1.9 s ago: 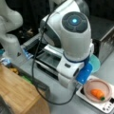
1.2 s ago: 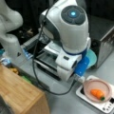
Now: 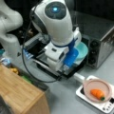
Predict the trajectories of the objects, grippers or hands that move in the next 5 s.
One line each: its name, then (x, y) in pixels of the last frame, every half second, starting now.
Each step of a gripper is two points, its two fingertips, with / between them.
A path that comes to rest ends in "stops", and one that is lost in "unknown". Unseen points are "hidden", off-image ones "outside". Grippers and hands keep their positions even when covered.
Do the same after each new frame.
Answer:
teal bowl: (77, 51) (74, 50) (72, 49) (71, 48) (71, 48) (70, 47) (68, 46) (66, 45) (67, 44) (68, 44) (66, 44)
gripper: (68, 59)/(68, 59) (65, 58)/(65, 58) (64, 58)/(64, 57) (64, 58)/(64, 58) (64, 58)/(65, 58) (64, 56)/(64, 56) (61, 54)/(61, 54) (61, 54)/(61, 54) (63, 53)/(63, 52) (64, 52)/(64, 52) (64, 52)/(64, 51)

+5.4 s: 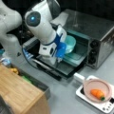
teal bowl: (65, 44) (63, 44) (62, 44) (62, 45) (62, 46) stops
gripper: (61, 53)/(61, 52) (58, 52)/(58, 52) (58, 52)/(58, 51) (58, 52)/(59, 51) (58, 53)/(59, 50) (56, 57)/(61, 46) (56, 57)/(62, 45) (56, 55)/(62, 43) (57, 54)/(63, 42) (57, 53)/(64, 42) (58, 53)/(65, 42)

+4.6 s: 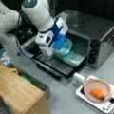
gripper: (57, 53)/(64, 42) (59, 54)/(66, 42) (61, 55)/(68, 43) (63, 56)/(71, 44) (67, 63)/(76, 51) (69, 65)/(79, 54) (72, 67)/(82, 56) (77, 71)/(87, 60) (82, 76)/(92, 64) (88, 83)/(98, 71) (90, 85)/(100, 73)

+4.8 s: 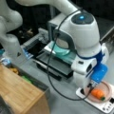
gripper: (90, 85)/(100, 73) (91, 87)/(100, 75) (92, 90)/(102, 79) (92, 94)/(102, 83) (92, 97)/(102, 86) (92, 98)/(102, 86) (93, 100)/(103, 88) (93, 102)/(103, 90) (94, 102)/(103, 90) (94, 101)/(104, 89) (93, 100)/(103, 88)

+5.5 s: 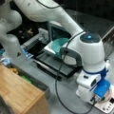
orange toy carrot: (98, 94) (98, 94) (98, 94) (98, 94) (98, 94) (98, 95) (99, 95) (100, 96) (99, 95) (98, 93) (95, 93)
gripper: (93, 99)/(103, 88) (93, 99)/(103, 88) (93, 99)/(103, 88) (93, 99)/(103, 88) (93, 99)/(103, 88) (95, 98)/(101, 90) (97, 97)/(101, 92) (97, 98)/(102, 93) (97, 97)/(102, 92) (96, 93)/(101, 88) (94, 88)/(98, 83)

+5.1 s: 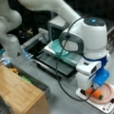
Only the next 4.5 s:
gripper: (94, 86)/(97, 82) (92, 81)/(95, 78) (92, 79)/(94, 77) (92, 77)/(94, 76) (92, 80)/(93, 78) (93, 80)/(94, 79) (90, 83)/(96, 77) (89, 86)/(98, 76) (89, 89)/(99, 78) (90, 92)/(99, 81)

